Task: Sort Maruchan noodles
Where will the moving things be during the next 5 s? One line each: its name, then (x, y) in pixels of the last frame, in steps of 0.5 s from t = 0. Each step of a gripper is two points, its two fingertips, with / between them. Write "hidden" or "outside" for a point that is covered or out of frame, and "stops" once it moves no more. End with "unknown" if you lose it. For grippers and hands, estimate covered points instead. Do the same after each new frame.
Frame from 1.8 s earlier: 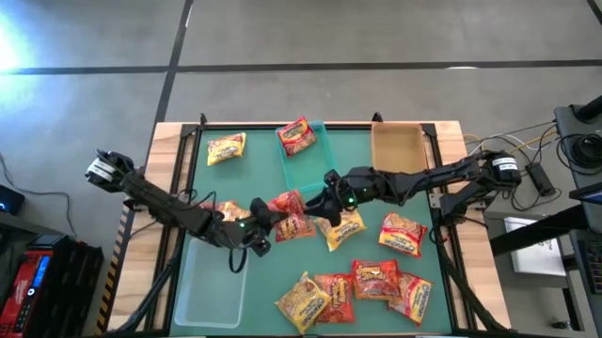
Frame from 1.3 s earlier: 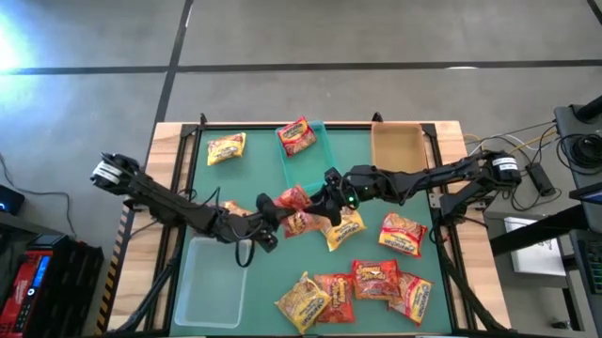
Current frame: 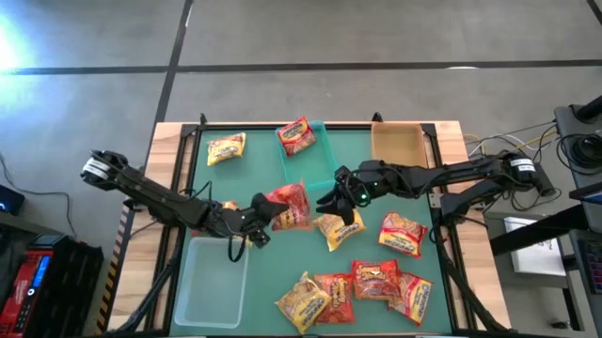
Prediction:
red noodle packet: (288, 207) (257, 229) (245, 234) (261, 226) (284, 216) (293, 213) (295, 214) (301, 212) (306, 210) (309, 210) (313, 196)
robot's left gripper: (288, 206)/(288, 207) (263, 229)/(263, 229) (240, 230)/(240, 231) (280, 211)/(279, 211) (294, 210)/(294, 210) (291, 211)/(291, 211) (297, 211)/(297, 211) (306, 206)/(305, 206) (307, 203)/(307, 206) (305, 199)/(306, 208) (300, 190)/(302, 203)

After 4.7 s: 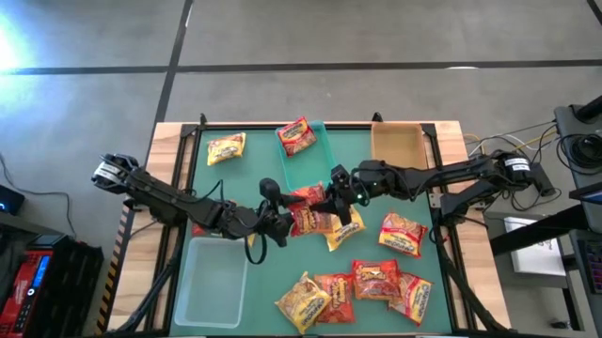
red noodle packet: (309, 210) (315, 187) (333, 166) (370, 149) (400, 136) (398, 137) (397, 136) (395, 142) (394, 148) stops
yellow noodle packet: (235, 223) (235, 223) (235, 223) (235, 223) (235, 223) (235, 223) (235, 223) (235, 223) (235, 223) (235, 223) (247, 226)
robot's left gripper: (305, 198)/(306, 208) (286, 173)/(291, 186) (272, 169)/(277, 181) (269, 170)/(276, 181) (269, 170)/(276, 182) (268, 170)/(275, 181) (268, 169)/(275, 181) (268, 166)/(275, 178) (277, 184)/(282, 199) (242, 209)/(246, 224) (235, 216)/(240, 230)
robot's right gripper: (310, 206)/(310, 203) (312, 189)/(314, 186) (344, 154)/(348, 150) (389, 134)/(392, 129) (394, 134)/(396, 128) (395, 137)/(395, 132) (394, 133)/(394, 126) (401, 119)/(403, 109) (368, 147)/(374, 142) (346, 191)/(349, 184) (347, 206)/(351, 199)

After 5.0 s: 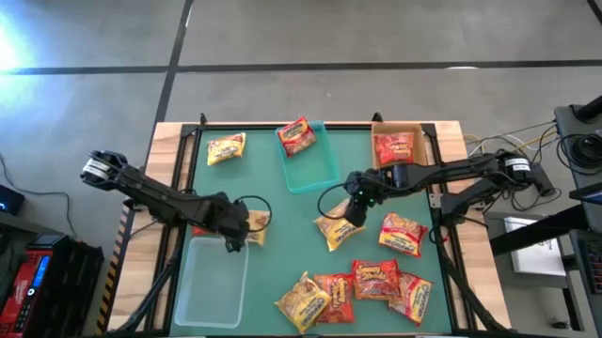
yellow noodle packet: (340, 224) (339, 225) (339, 225) (339, 225) (328, 226) (320, 227) (316, 224) (312, 221) (309, 219) stops
robot's left gripper: (235, 216)/(240, 230) (262, 208)/(268, 221) (285, 248)/(283, 261) (288, 266)/(281, 280) (291, 259)/(286, 272) (296, 243)/(295, 255) (297, 242)/(300, 252) (298, 240)/(300, 251) (297, 233)/(301, 244) (287, 218)/(294, 228) (287, 212)/(294, 220)
robot's right gripper: (347, 206)/(351, 199) (338, 207)/(341, 200) (342, 224)/(347, 218) (344, 231)/(348, 225) (327, 234)/(331, 228) (336, 227)/(337, 218) (334, 227)/(333, 218) (327, 229)/(330, 223) (323, 224)/(325, 217) stops

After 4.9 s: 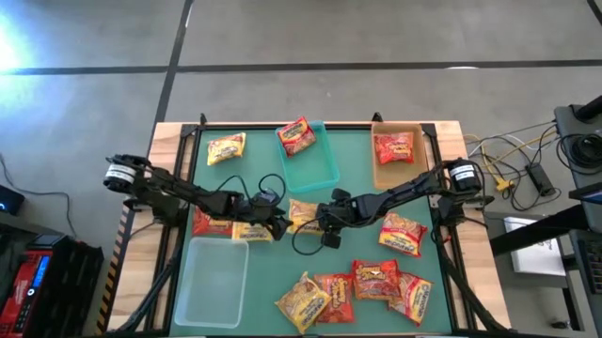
yellow noodle packet: (308, 218) (307, 219) (306, 217) (306, 216) (303, 214) (274, 218) (236, 241) (226, 245) (227, 245) (226, 245) (223, 251)
robot's left gripper: (286, 213)/(293, 222) (286, 214)/(294, 219) (297, 219)/(304, 223) (299, 219)/(302, 221) (298, 216)/(300, 220) (263, 216)/(264, 222) (224, 237)/(224, 244) (217, 240)/(217, 248) (219, 242)/(219, 249) (218, 237)/(220, 245) (209, 226)/(213, 240)

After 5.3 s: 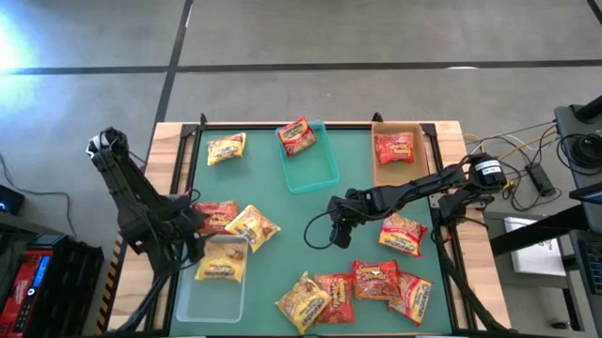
yellow noodle packet: (253, 228) (253, 228) (258, 227) (263, 225) (269, 223) (271, 223) (272, 223) (272, 223) (278, 226) stops
robot's left gripper: (212, 217)/(217, 232) (236, 216)/(241, 231) (254, 222)/(258, 235) (254, 225)/(259, 239) (268, 221)/(271, 235) (279, 225)/(280, 239) (245, 211)/(252, 221) (252, 208)/(259, 216) (272, 213)/(278, 220) (297, 215)/(300, 224) (261, 216)/(266, 225)
robot's right gripper: (332, 226)/(335, 220) (332, 226)/(335, 220) (332, 226)/(335, 220) (332, 226)/(335, 220) (332, 226)/(335, 220) (332, 226)/(335, 219) (331, 226)/(334, 220) (331, 226)/(333, 219) (331, 226)/(333, 219) (318, 225)/(320, 218) (309, 217)/(311, 210)

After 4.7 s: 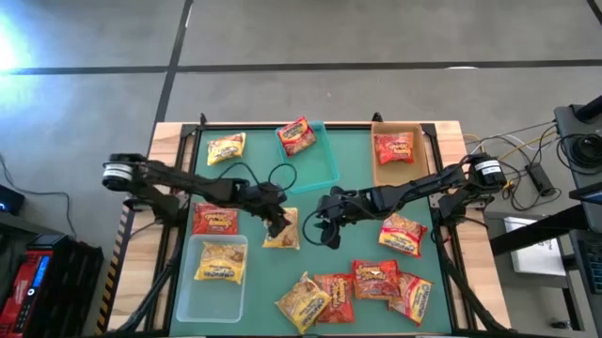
yellow noodle packet: (281, 228) (280, 228) (292, 235) (294, 233) (296, 231) (308, 239) (307, 238) (304, 237) (301, 236) stops
robot's left gripper: (286, 214)/(290, 223) (261, 218)/(266, 227) (279, 220)/(282, 231) (279, 217)/(282, 228) (279, 225)/(283, 234) (289, 220)/(295, 228) (296, 223)/(302, 231) (298, 224)/(303, 231) (292, 229)/(297, 236) (290, 228)/(295, 235) (292, 228)/(294, 230)
robot's right gripper: (314, 225)/(316, 218) (304, 214)/(307, 207) (300, 222)/(303, 216) (303, 237)/(306, 230) (309, 240)/(312, 234) (314, 243)/(317, 236) (313, 242)/(316, 235) (309, 242)/(312, 235) (303, 242)/(306, 235) (302, 238)/(305, 231) (310, 239)/(313, 232)

